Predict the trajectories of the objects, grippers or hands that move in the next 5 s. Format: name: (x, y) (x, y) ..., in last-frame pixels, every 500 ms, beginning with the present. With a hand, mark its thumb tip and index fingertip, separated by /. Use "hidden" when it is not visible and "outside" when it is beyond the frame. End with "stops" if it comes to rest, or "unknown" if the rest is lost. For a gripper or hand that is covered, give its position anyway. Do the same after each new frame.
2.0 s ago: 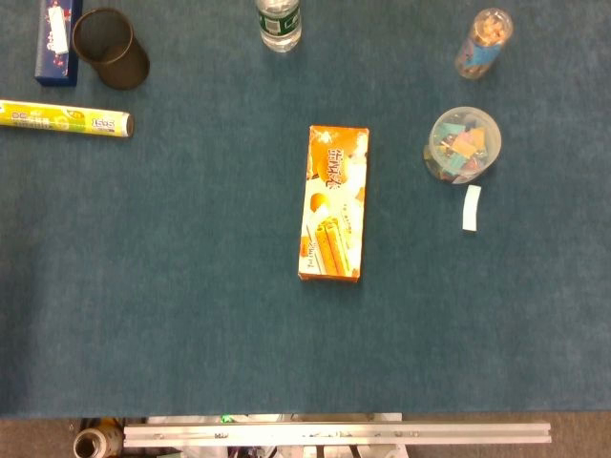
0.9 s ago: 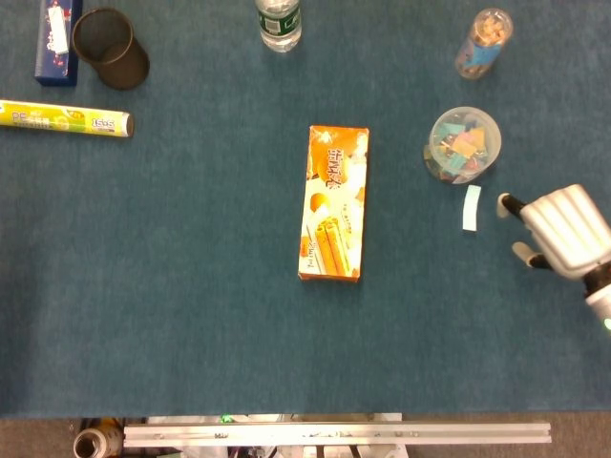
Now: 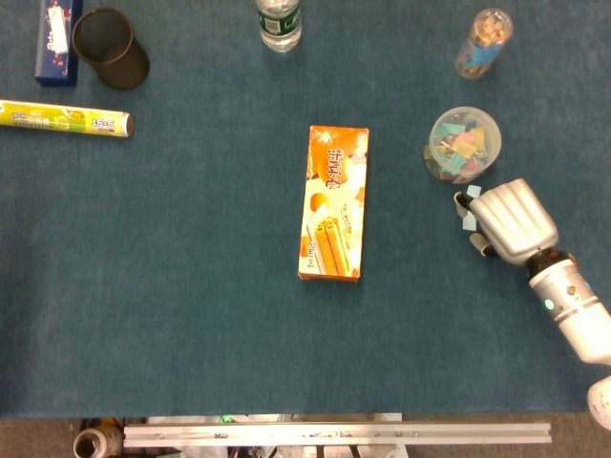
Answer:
light blue sticky note: (471, 208) (471, 208) (472, 202) (473, 197) (474, 193) (462, 192) (411, 204) (360, 214) (345, 216) (345, 221) (345, 222)
right robot hand: (474, 237)/(462, 213) (468, 235)/(457, 212) (464, 224)/(457, 208) (461, 217)/(459, 207) (459, 213)/(460, 206) (447, 212)/(450, 206) (400, 226)/(402, 219) (351, 235)/(349, 228) (332, 237)/(329, 224) (332, 246)/(310, 211) (339, 230)/(314, 202)

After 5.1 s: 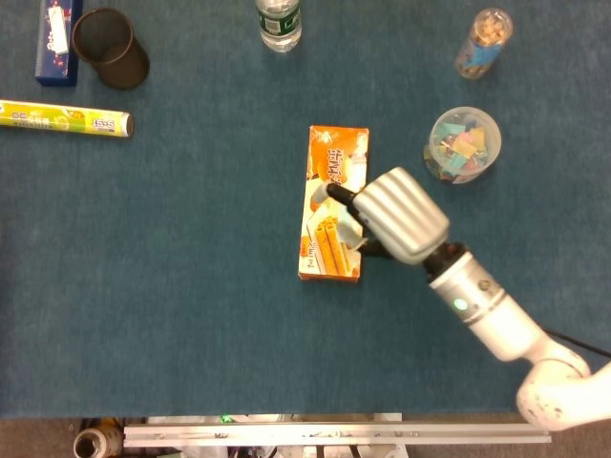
left robot hand: outside (10, 224)/(22, 152) (114, 208)/(149, 178) (208, 208)/(246, 191) (264, 209)/(302, 197) (301, 212)/(336, 204) (311, 211)/(342, 204) (311, 213)/(341, 204) (313, 216)/(346, 205) (318, 221)/(350, 213) (317, 219)/(350, 210)
right robot hand: (340, 227)/(315, 200) (438, 181)/(414, 166) (510, 167)/(486, 148) (553, 159)/(531, 143) (573, 149)/(551, 134) (581, 140)/(561, 125) (589, 135)/(569, 120) (592, 135)/(572, 120) (596, 136)/(575, 120) (603, 135)/(582, 120) (606, 136)/(585, 121)

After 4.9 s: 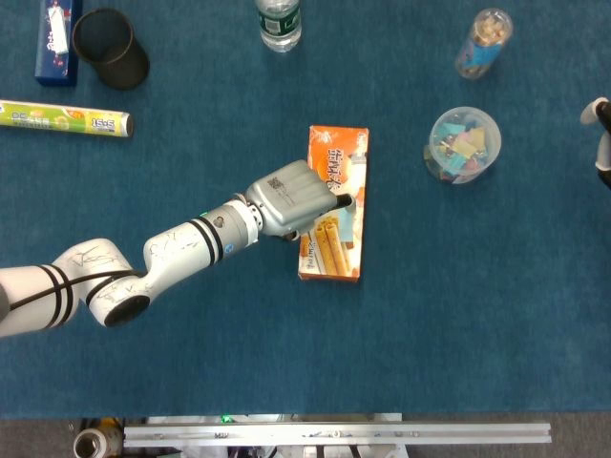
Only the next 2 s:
left robot hand: (318, 219)/(350, 210) (316, 218)/(347, 208) (312, 219)/(346, 208) (302, 216)/(339, 200) (288, 202)/(330, 177)

